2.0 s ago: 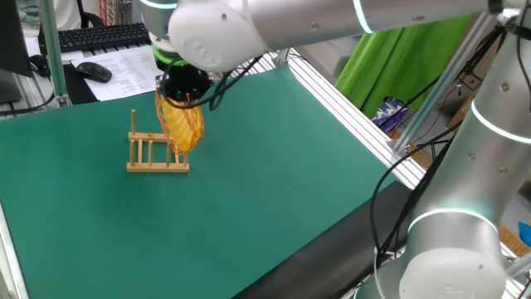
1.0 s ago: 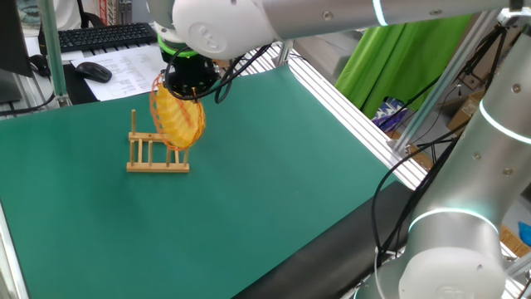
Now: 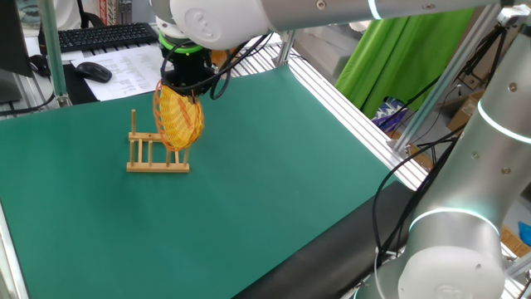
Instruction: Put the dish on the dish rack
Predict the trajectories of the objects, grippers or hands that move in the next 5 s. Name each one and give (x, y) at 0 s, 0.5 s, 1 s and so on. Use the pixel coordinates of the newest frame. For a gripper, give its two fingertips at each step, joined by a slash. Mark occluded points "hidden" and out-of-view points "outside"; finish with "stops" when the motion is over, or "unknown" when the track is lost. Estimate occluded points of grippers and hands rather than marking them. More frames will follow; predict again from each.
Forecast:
yellow woven dish: (178, 115) (178, 116) (176, 115) (174, 113) (164, 114) (166, 116) (169, 116) (169, 116) stops
gripper: (192, 102)/(193, 102) (193, 103)/(193, 103) (192, 103)/(193, 103) (191, 102)/(191, 102) (180, 103)/(180, 103) (181, 103)/(181, 103) stops

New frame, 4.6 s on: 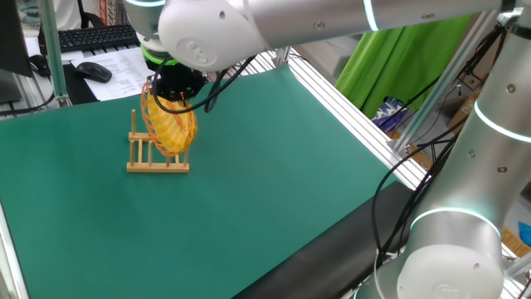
gripper: (183, 105)/(184, 105) (184, 106)/(184, 106) (177, 109)/(177, 109) (174, 111)/(175, 111) (174, 112)/(175, 111) (166, 113)/(181, 111) (165, 113)/(182, 110) (169, 113)/(178, 111) (171, 112)/(189, 109) (173, 108)/(206, 106) (176, 106)/(205, 107)

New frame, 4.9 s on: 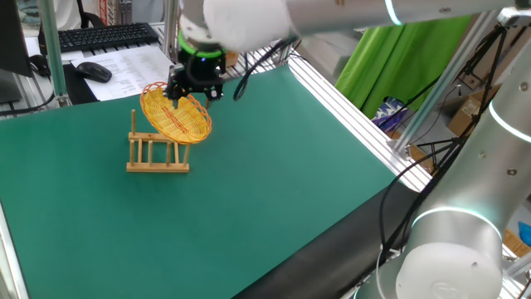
gripper: (176, 106)/(205, 107) (188, 106)/(199, 107) (202, 107)/(202, 107) (198, 109)/(202, 110) (197, 110)/(205, 110) (197, 109)/(205, 110) (196, 111)/(196, 111) (194, 111)/(200, 112) (203, 112)/(210, 113) (201, 113)/(213, 114) (198, 117)/(212, 118)

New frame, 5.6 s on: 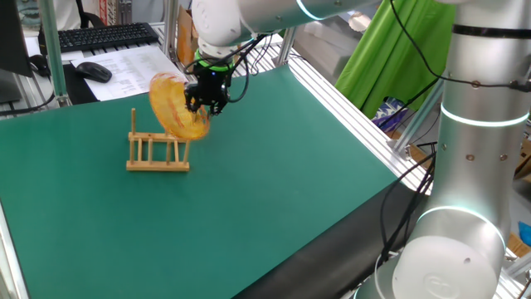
yellow woven dish: (179, 106) (171, 107) (168, 107) (165, 112) (165, 115) (165, 118) (164, 120) (164, 121) (163, 122) (162, 124) (161, 126)
wooden dish rack: (158, 147) (156, 147) (155, 148) (154, 152) (154, 153) (154, 154) (154, 155) (154, 157) stops
gripper: (194, 119)/(206, 121) (192, 119)/(195, 120) (191, 117)/(194, 117) (186, 117)/(188, 117) (186, 116)/(189, 115) (187, 116)/(189, 116) (184, 117)/(186, 117) (182, 118)/(184, 118) (181, 118)/(184, 118) (180, 119)/(183, 119) (177, 120)/(180, 120)

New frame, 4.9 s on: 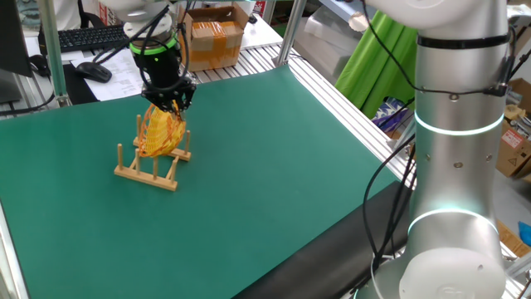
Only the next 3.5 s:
gripper: (179, 120)/(181, 120) (177, 121)/(180, 121) (171, 122)/(183, 120) (166, 123)/(186, 120) (163, 120)/(193, 116) (176, 112)/(209, 109) (199, 106)/(225, 105) (214, 109)/(228, 111)

